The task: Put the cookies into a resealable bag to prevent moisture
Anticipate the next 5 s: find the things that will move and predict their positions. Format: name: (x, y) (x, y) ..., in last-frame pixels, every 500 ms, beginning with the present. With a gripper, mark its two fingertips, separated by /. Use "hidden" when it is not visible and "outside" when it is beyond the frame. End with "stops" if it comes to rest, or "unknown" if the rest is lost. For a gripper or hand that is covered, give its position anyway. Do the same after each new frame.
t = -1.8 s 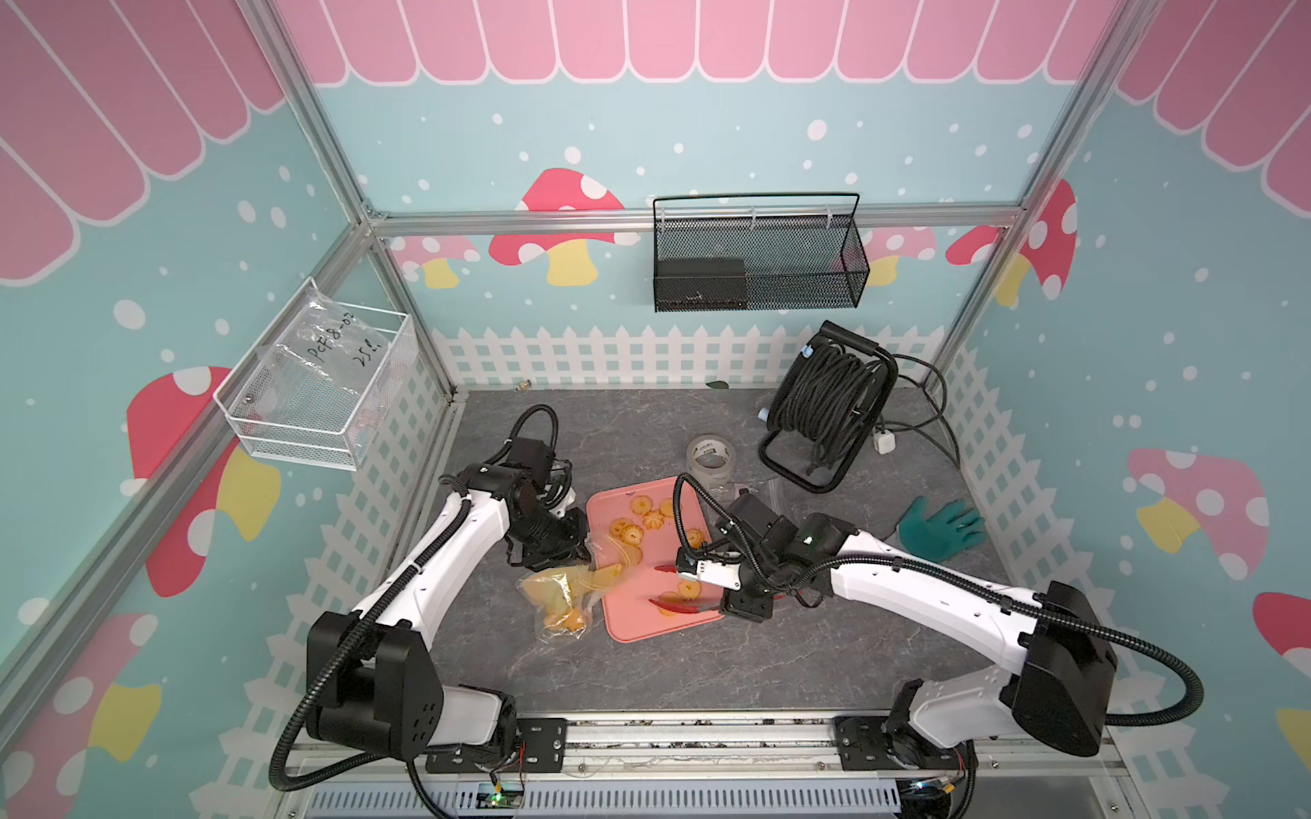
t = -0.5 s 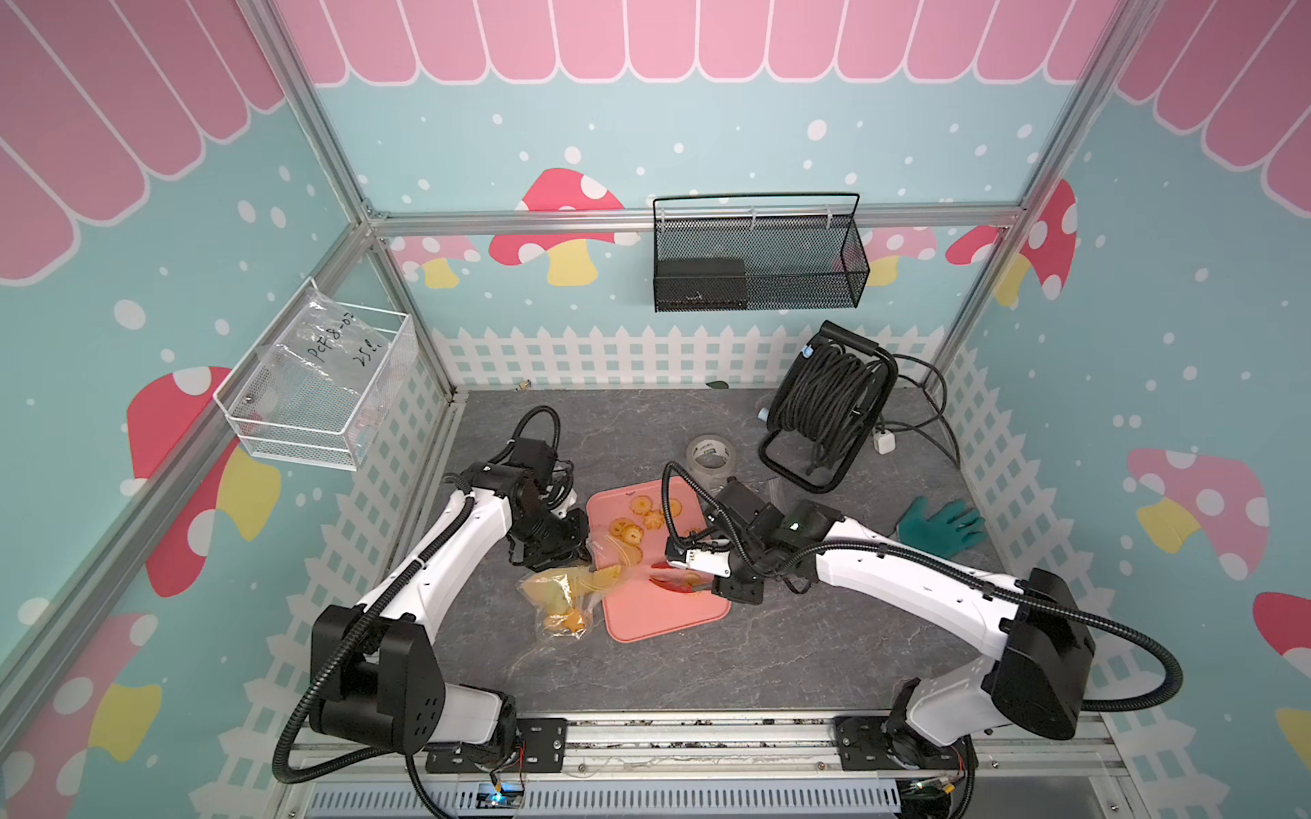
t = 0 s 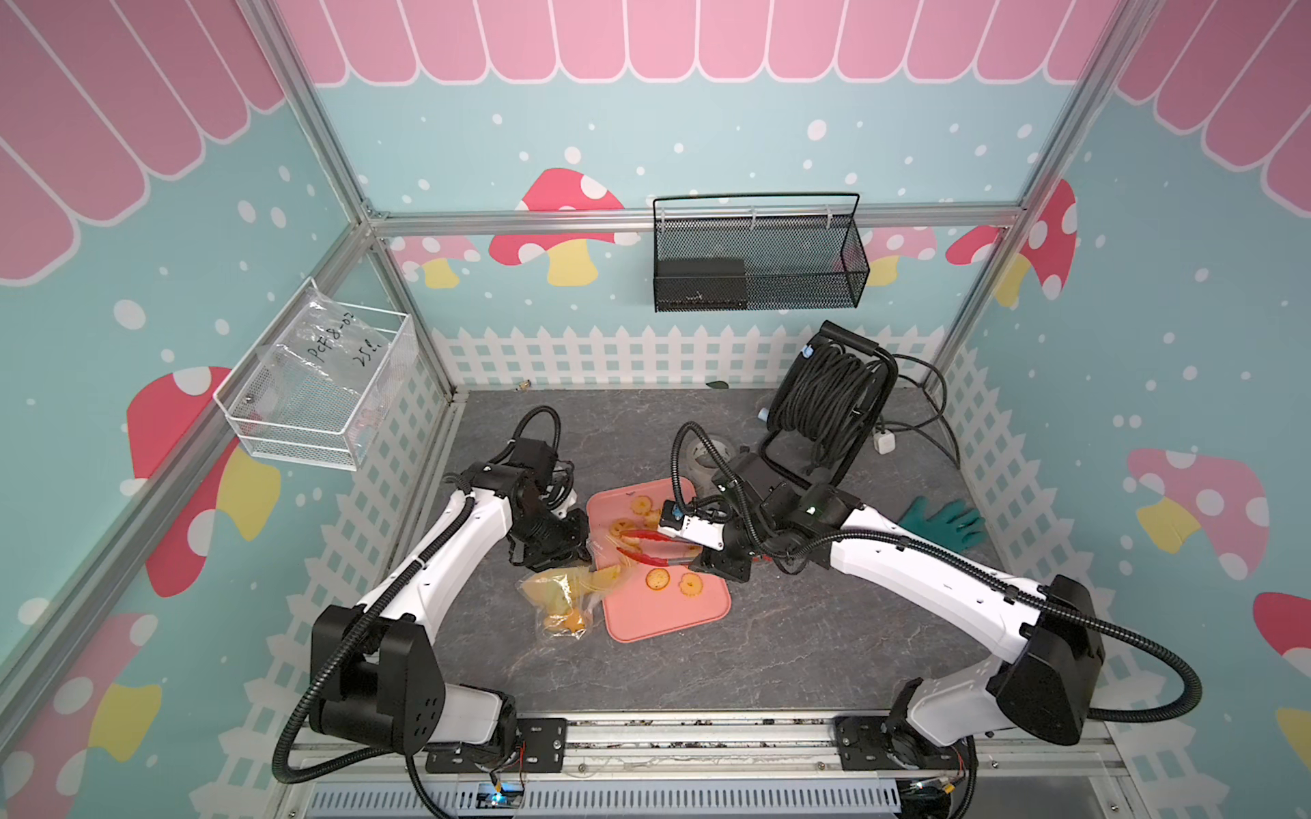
red-tipped tongs: (701, 549) (725, 581) (720, 574) (715, 567) (710, 559) (704, 548) (699, 536) (733, 568) (753, 587) (749, 580) (717, 559)
round golden cookie: (658, 579) (658, 579) (654, 571) (650, 563) (643, 559) (622, 569) (600, 579) stops
round golden cookie: (690, 584) (690, 584) (690, 584) (690, 584) (690, 584) (690, 584) (690, 584) (690, 584) (692, 583) (691, 575) (654, 550)
robot's right gripper: (692, 565)/(700, 540) (719, 594)/(729, 564) (711, 598)/(718, 570) (712, 589)/(718, 567) (702, 567)/(709, 545) (673, 578)/(680, 554) (689, 558)/(700, 529) (751, 604)/(762, 575) (749, 607)/(758, 578) (747, 599)/(754, 577) (709, 553)/(718, 532)

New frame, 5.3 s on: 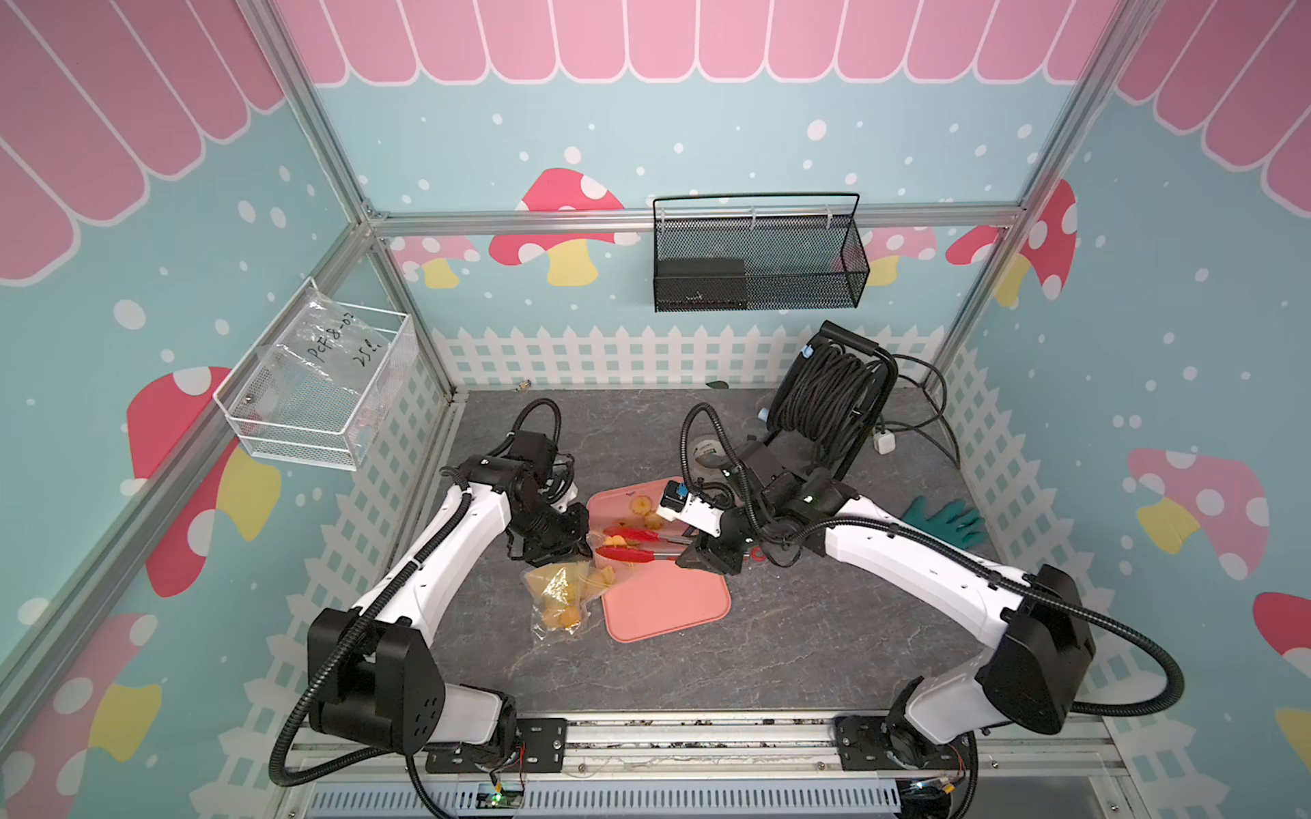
red-tipped tongs: (680, 549) (670, 555) (696, 557) (722, 559) (748, 561) (744, 564) (745, 561) (741, 568) (736, 567) (723, 554) (688, 549)
round golden cookie: (612, 541) (604, 575) stops
round golden cookie: hidden hidden hidden hidden (692, 555) (690, 562) (688, 565) (688, 563) (684, 563) (662, 551) (622, 553)
robot's right gripper: (679, 561)/(686, 542) (667, 574)/(677, 549) (729, 542)/(743, 517) (750, 587)/(763, 562) (739, 576)/(751, 551) (733, 580)/(742, 555) (738, 575)/(750, 547) (738, 585)/(749, 558) (739, 583)/(747, 563) (722, 566)/(730, 546) (685, 564)/(692, 546)

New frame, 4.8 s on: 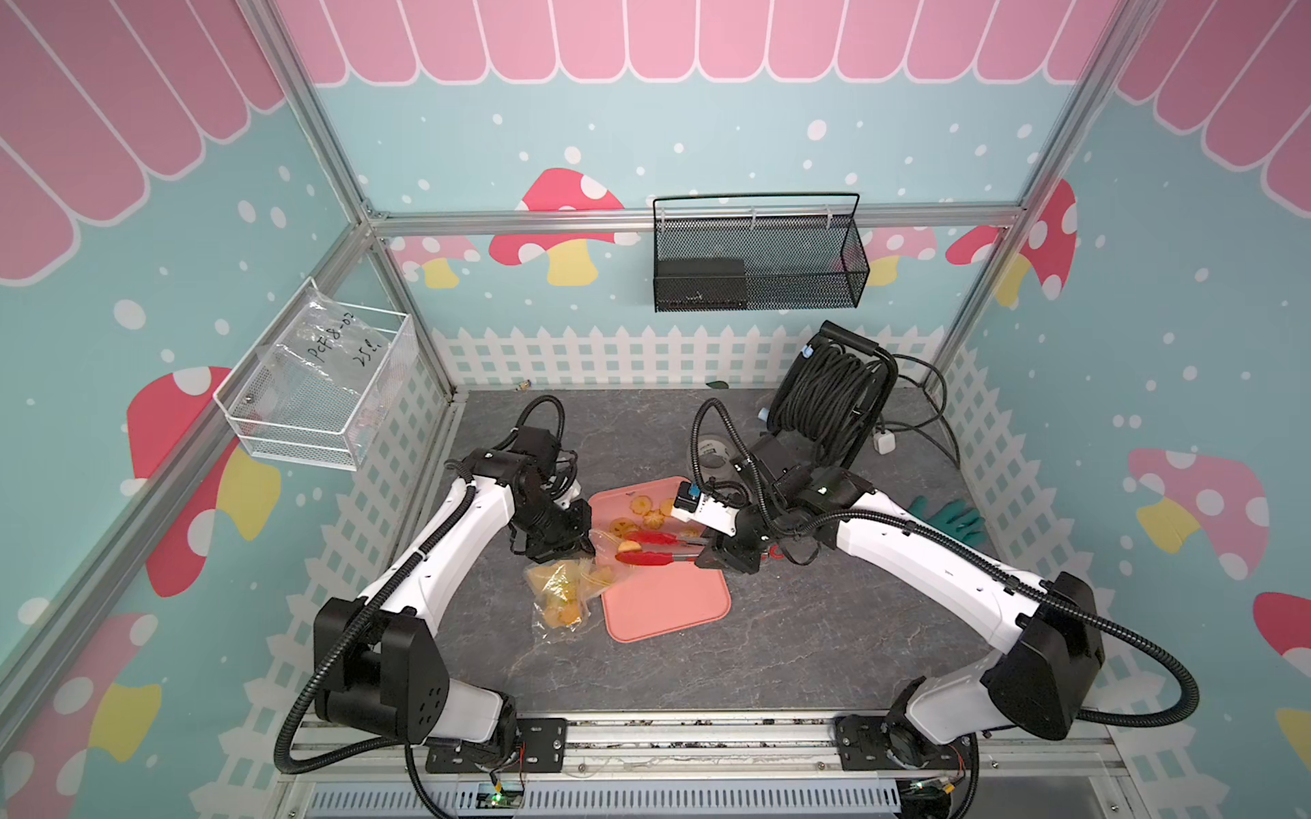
red-tipped tongs: (694, 549) (678, 550) (740, 530) (742, 536) (737, 541) (737, 541) (711, 522) (688, 534) (693, 534) (708, 562) (692, 575)
round golden cookie: (586, 586) (573, 597) (567, 606) (567, 606) (567, 606) (567, 606) (567, 606) (567, 606) (568, 606) (580, 606) (582, 606)
round golden cookie: (602, 575) (589, 582) (571, 592) (570, 592) (569, 592) (569, 592) (569, 592) (569, 592) (570, 592) (585, 589) (586, 590)
round golden cookie: (629, 545) (613, 566) (600, 575) (600, 574) (600, 573) (600, 573) (600, 573) (591, 576) (581, 581) (598, 578) (600, 579)
round golden cookie: hidden hidden (690, 536) (689, 535) (688, 534) (690, 543) (645, 514) (623, 533) (615, 559) stops
robot's right gripper: (698, 562)/(705, 543) (673, 572)/(682, 547) (730, 546)/(744, 519) (737, 558)/(750, 532) (731, 557)/(742, 532) (733, 553)/(741, 535) (710, 536)/(719, 517) (672, 565)/(679, 543) (694, 547)/(705, 521) (725, 592)/(740, 566) (687, 600)/(708, 563)

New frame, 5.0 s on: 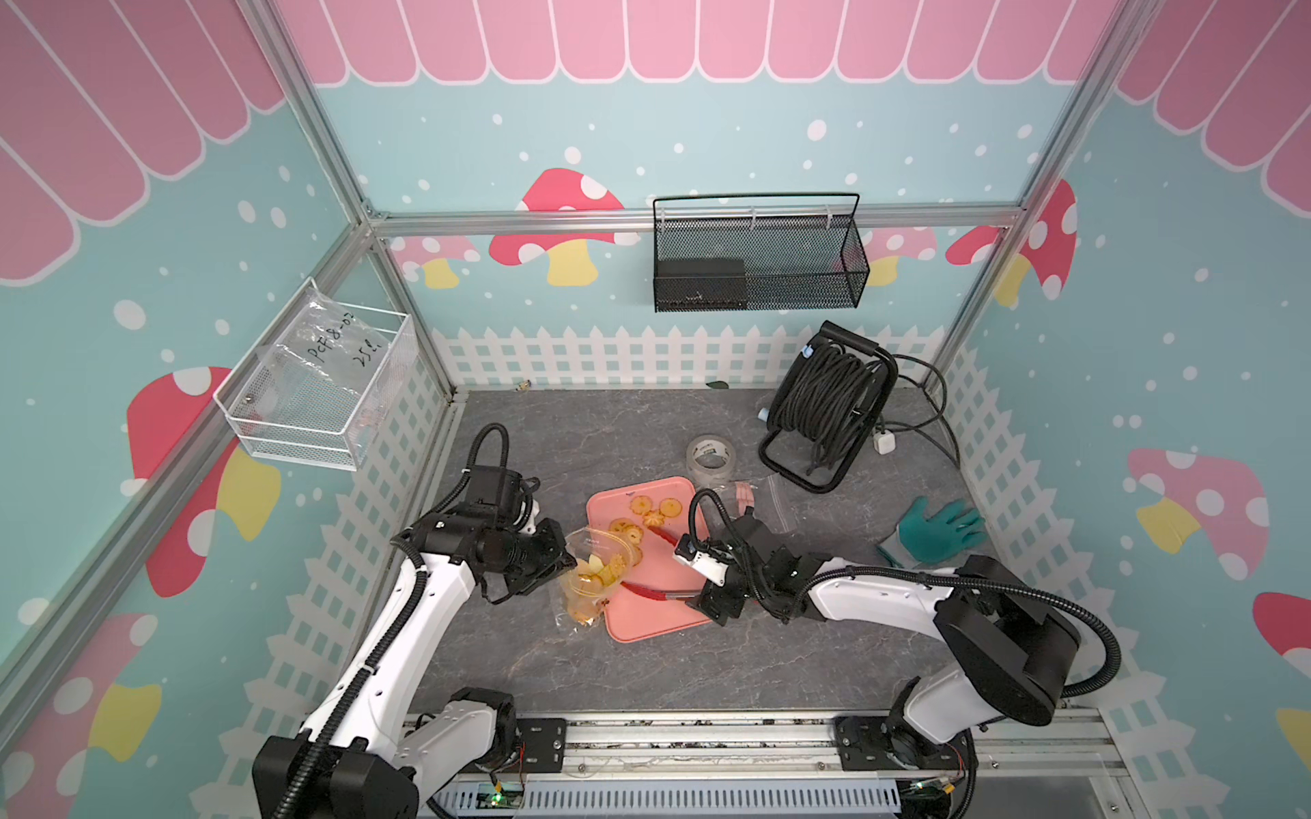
clear resealable bag: (592, 575) (591, 575) (590, 576) (588, 577) (579, 584) (582, 608) (587, 605) stops
round golden cookie: (582, 606) (582, 606) (582, 607) (583, 606) (577, 610) (586, 637) (590, 641) (590, 641) (590, 641) (587, 640) (582, 621)
round golden cookie: (586, 590) (586, 590) (586, 590) (587, 593) (581, 602) (595, 627) (602, 629) (602, 629) (602, 629) (600, 627) (590, 610)
round golden cookie: (600, 579) (599, 579) (598, 581) (596, 585) (586, 595) (601, 614) (609, 613) (610, 612) (610, 612) (609, 611) (600, 597)
round golden cookie: (615, 567) (613, 568) (612, 572) (604, 578) (587, 589) (603, 606) (608, 603) stops
robot's right gripper: (687, 600)/(708, 563) (671, 585)/(694, 543) (620, 552)/(634, 526) (608, 549)/(608, 549) (566, 564)/(566, 564) (564, 578)/(566, 575) (612, 532)/(622, 510) (612, 562)/(616, 528) (591, 566)/(590, 542) (590, 557)/(590, 552) (604, 556)/(604, 556)

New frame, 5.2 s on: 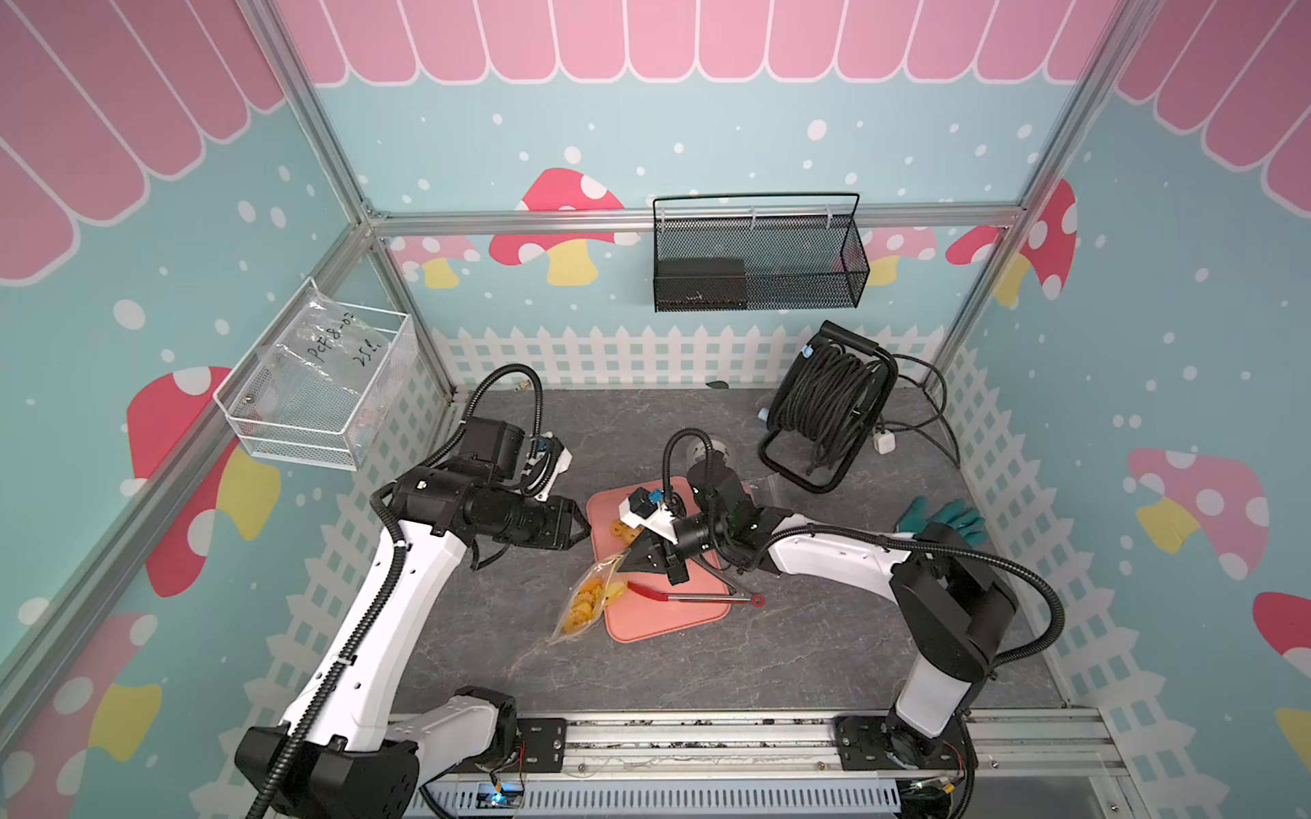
clear resealable bag: (590, 600) (623, 629) (639, 635) (654, 639) (659, 640) (658, 637) (658, 635) (661, 631) (667, 627) stops
round golden cookie: (580, 612) (619, 647) (631, 654) (643, 658) (651, 658) (657, 657) (664, 655) (656, 655) (675, 653) stops
round golden cookie: (586, 602) (641, 643) (651, 648) (660, 649) (665, 649) (669, 648) (672, 647) (672, 645) (693, 647) stops
round golden cookie: (596, 590) (653, 627) (664, 633) (672, 639) (678, 640) (681, 638) (684, 637) (686, 633) (713, 638) stops
round golden cookie: (610, 590) (658, 620) (663, 627) (669, 631) (673, 632) (676, 631) (678, 631) (680, 629) (699, 632) stops
robot's left gripper: (565, 530)/(589, 532) (597, 523)/(619, 536) (649, 561)/(665, 580) (643, 586)/(667, 601) (658, 586)/(685, 595) (663, 579)/(690, 583) (662, 583)/(666, 584) (676, 587)/(676, 587) (682, 598)/(682, 598) stops
robot's right gripper: (615, 566)/(615, 566) (643, 596)/(643, 596) (681, 597)/(681, 597) (675, 590)/(675, 590) (677, 589)/(677, 589) (681, 589)/(681, 589) (682, 588)/(682, 588) (686, 592)/(689, 583) (696, 602)/(696, 598) (697, 604)/(696, 597) (700, 592)/(700, 586)

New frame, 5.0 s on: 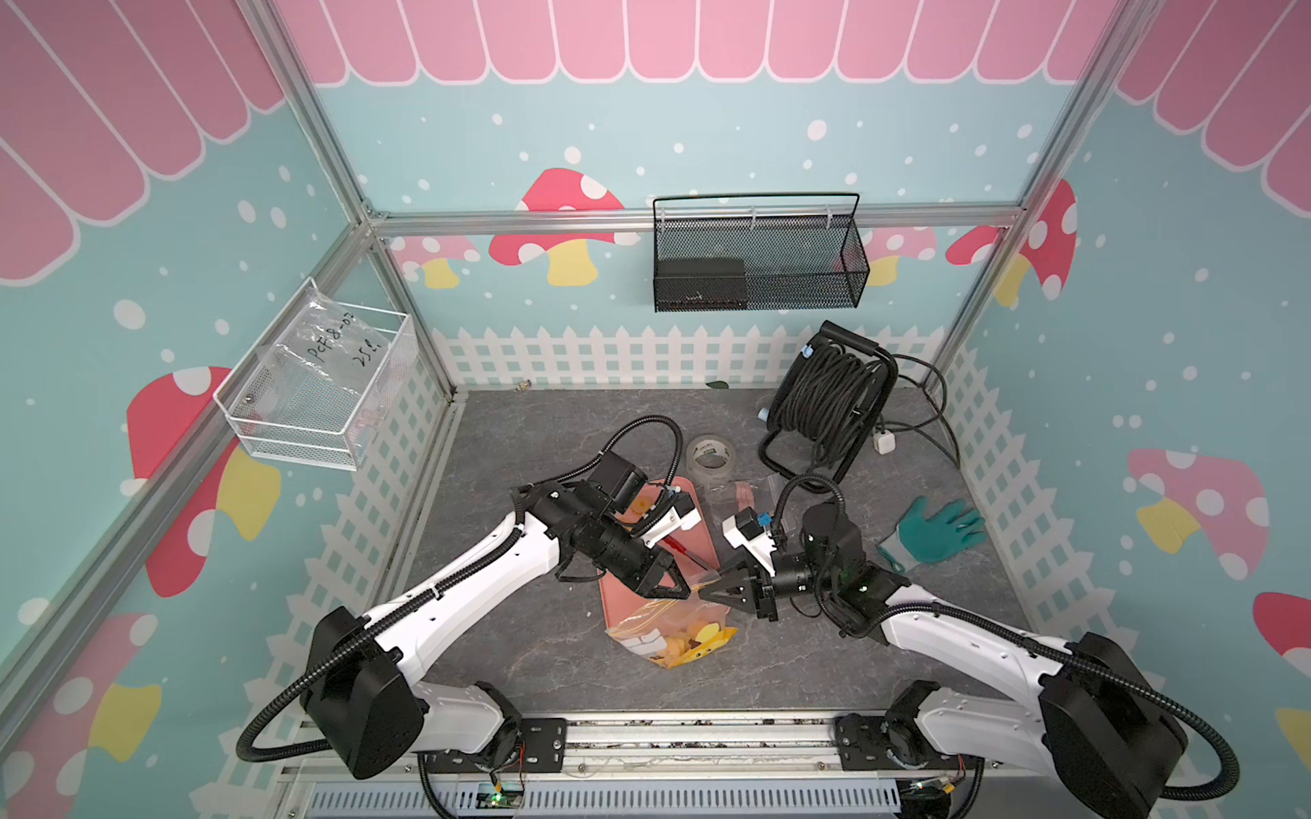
clear resealable bag: (672, 624) (672, 624) (675, 627) (679, 627) (681, 626) (682, 625) (685, 623) (689, 619) (692, 617) stops
robot's left gripper: (684, 593)/(687, 595) (684, 581)/(694, 589) (701, 579)/(709, 588) (694, 588)/(701, 595) (700, 595)/(706, 602) (704, 601)/(704, 601) (698, 602)/(698, 602) (686, 601)/(686, 601) (667, 597)/(672, 603) (658, 603)/(658, 603) (649, 596)/(649, 596)
robot's right gripper: (700, 592)/(700, 586) (701, 593)/(701, 593) (705, 597)/(705, 597) (706, 597)/(706, 597) (709, 596)/(709, 596) (710, 594)/(710, 594) (712, 589)/(712, 589) (715, 585)/(715, 585) (720, 581)/(720, 581) (725, 576)/(725, 576) (730, 573)/(730, 573)

